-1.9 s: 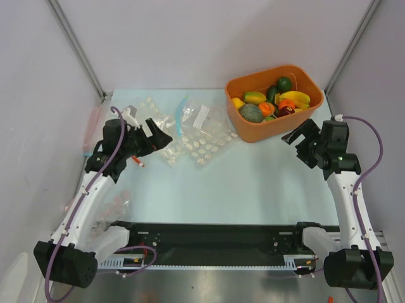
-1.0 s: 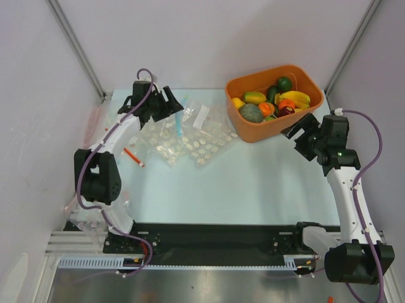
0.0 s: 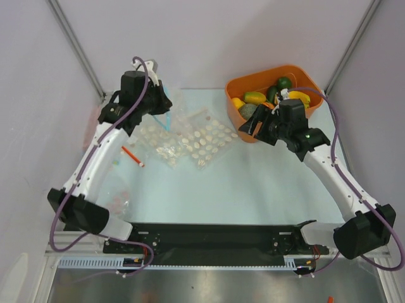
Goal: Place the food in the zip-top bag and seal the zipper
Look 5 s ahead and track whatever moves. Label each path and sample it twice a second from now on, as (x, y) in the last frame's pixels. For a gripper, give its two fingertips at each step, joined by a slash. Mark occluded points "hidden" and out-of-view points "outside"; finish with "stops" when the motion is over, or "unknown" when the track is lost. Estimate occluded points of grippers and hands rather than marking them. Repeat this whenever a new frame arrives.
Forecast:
clear zip-top bag with blue zipper: (176, 119) (181, 134) (186, 140) (192, 140) (196, 140) (199, 140) (200, 141) (199, 138) (187, 137) (188, 139) (191, 142)
robot's left gripper: (172, 104)/(172, 104) (188, 141)/(188, 141) (199, 144)/(199, 144) (207, 149)/(207, 149) (212, 147)/(212, 147) (206, 144)/(219, 151) (192, 130)/(208, 134) (204, 135)/(204, 135) (185, 126)/(185, 126) (188, 133)/(188, 133) (198, 141)/(198, 141)
robot's right gripper: (240, 128)/(255, 135) (228, 127)/(239, 132) (221, 127)/(230, 132) (208, 128)/(217, 134) (213, 131)/(220, 134) (219, 134)/(219, 134) (223, 134)/(223, 134) (220, 132)/(224, 134) (198, 127)/(210, 131) (208, 136)/(208, 136) (211, 128)/(220, 130)

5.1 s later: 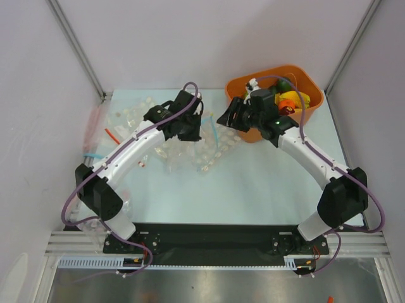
green netted melon: (251, 114) (251, 114) (252, 118) (254, 124) (254, 128) stops
orange fruit: hidden (266, 109) hidden hidden (266, 121) stops
yellow-green mango: (254, 98) (254, 98) (254, 100) (253, 105) (252, 108) stops
orange plastic bin: (274, 103) (274, 103) (274, 106) (273, 111) (272, 114) stops
clear bag with white dots: (208, 143) (208, 143) (208, 144) (208, 148) (209, 151) stops
robot's right gripper: (219, 121)/(228, 124) (246, 91)/(263, 99) (246, 111)/(263, 119) (249, 123)/(267, 133) (261, 103)/(276, 113) (271, 108)/(283, 114) (266, 114)/(273, 117) (268, 115)/(268, 115) (267, 115)/(272, 116) (267, 118)/(274, 119) (270, 119)/(270, 119)

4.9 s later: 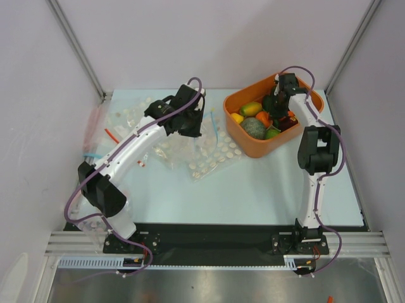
clear zip-top bag with blue zipper: (192, 138) (192, 138) (193, 137) (199, 136) (207, 138) (212, 141) (212, 147) (214, 149) (220, 147) stops
green netted melon: (253, 129) (253, 125) (250, 115) (243, 102) (238, 102) (235, 123) (233, 138) (231, 147) (227, 146) (219, 147) (212, 153)
robot's left gripper: (198, 135)/(198, 135) (198, 134)/(198, 134) (197, 133)/(197, 133) (203, 126)/(203, 126) (212, 131)/(212, 131) (218, 134)/(218, 134) (217, 137)/(217, 137) (220, 134)/(220, 134) (227, 130)/(227, 130) (230, 121)/(230, 121) (230, 123)/(230, 123)
robot's right gripper: (270, 119)/(270, 119) (266, 101)/(266, 101) (264, 90)/(264, 90) (263, 67)/(263, 67) (265, 57)/(265, 57) (250, 89)/(250, 89) (250, 105)/(250, 105) (243, 114)/(243, 114) (241, 120)/(241, 120) (237, 129)/(237, 129) (230, 138)/(235, 140)

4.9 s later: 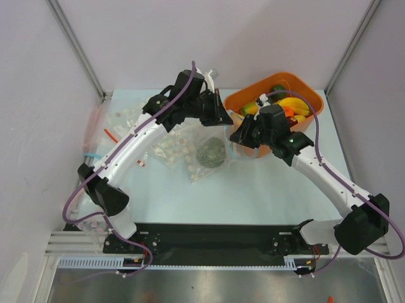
clear zip-top bag with blue zipper: (222, 145) (221, 148) (202, 147) (206, 150) (207, 149) (206, 149) (209, 150) (211, 149) (216, 148) stops
green netted melon: (211, 152) (219, 158) (196, 154) (203, 157) (205, 156) (203, 156) (206, 157) (209, 155) (211, 155) (211, 155) (207, 154)
orange fruit: hidden (264, 120) (264, 120) (264, 120) (264, 121) (265, 123) (258, 109) (240, 116) (225, 140) (226, 135) (224, 140)
robot's left gripper: (232, 122)/(232, 122) (213, 128)/(213, 128) (200, 126)/(200, 126) (203, 129)/(203, 129) (204, 128)/(204, 128) (204, 128)/(204, 128) (206, 129)/(206, 129) (211, 126)/(211, 126) stops
robot's right gripper: (230, 138)/(234, 139) (234, 118)/(244, 120) (253, 108)/(270, 115) (253, 112)/(270, 114) (251, 117)/(269, 116) (259, 121)/(271, 120) (256, 102)/(269, 103) (233, 117)/(244, 115) (217, 141)/(226, 140) (217, 131)/(231, 132) (224, 134)/(239, 133)

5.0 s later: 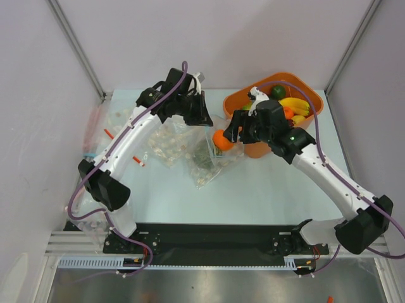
green netted melon: (207, 154) (211, 156) (213, 156) (212, 154) (218, 158) (221, 159) (221, 159) (221, 159) (220, 160) (218, 163) (218, 163)
orange fruit: (223, 140) (225, 142) (223, 141) (214, 138) (217, 140) (221, 139) (221, 138) (221, 138) (221, 139) (221, 142) (221, 143)
yellow-green mango: (252, 109) (252, 109) (252, 109) hidden hidden (252, 109) (252, 109) (252, 109) (251, 105) (249, 97) (227, 125)
robot's left gripper: (212, 124)/(212, 124) (212, 124)/(212, 124) (210, 131)/(210, 131) (212, 141)/(212, 141) (212, 148)/(212, 148) (215, 143)/(215, 143) (215, 142)/(215, 142) (215, 141)/(215, 141) (213, 140)/(213, 140) (212, 142)/(212, 142) (213, 143)/(213, 143)
robot's right gripper: (224, 134)/(239, 133) (235, 143)/(244, 143) (237, 127)/(237, 127) (220, 127)/(220, 127) (225, 117)/(236, 118) (252, 98)/(265, 111) (252, 98)/(262, 114) (255, 101)/(261, 113) (257, 99)/(263, 109) (252, 82)/(262, 90) (224, 114)/(237, 114)

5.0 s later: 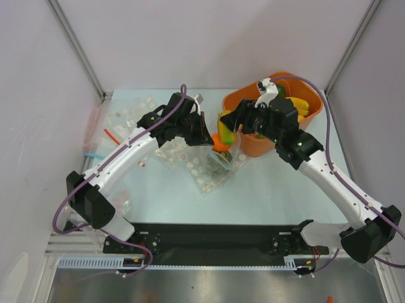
clear zip-top bag with blue zipper: (220, 148) (220, 151) (221, 152) (221, 150) (220, 145) (220, 151) (209, 148) (206, 156) stops
green netted melon: (218, 163) (218, 165) (218, 165) (219, 164) (220, 159) (228, 162) (208, 165) (200, 169) stops
orange fruit: (221, 143) (220, 143) (221, 143) (220, 141) (218, 135) (222, 139) (208, 140) (208, 145) stops
yellow-green mango: (226, 128) (225, 152) (229, 152) (228, 149) (221, 139) (213, 143) (210, 144) (209, 152) stops
robot's left gripper: (213, 143)/(213, 143) (213, 147)/(213, 147) (213, 147)/(213, 147) (212, 147)/(212, 147) (212, 135)/(212, 135) (196, 150)/(196, 150) (200, 139)/(200, 139) (198, 147)/(198, 147) (198, 146)/(198, 146) (198, 145)/(198, 145) (199, 142)/(199, 142)
robot's right gripper: (223, 117)/(235, 117) (216, 138)/(234, 136) (224, 131)/(241, 131) (237, 139)/(248, 139) (230, 128)/(230, 128) (241, 124)/(241, 124) (229, 133)/(230, 133) (243, 120)/(256, 123) (267, 115)/(280, 119) (273, 102)/(293, 109) (279, 104)/(296, 113)

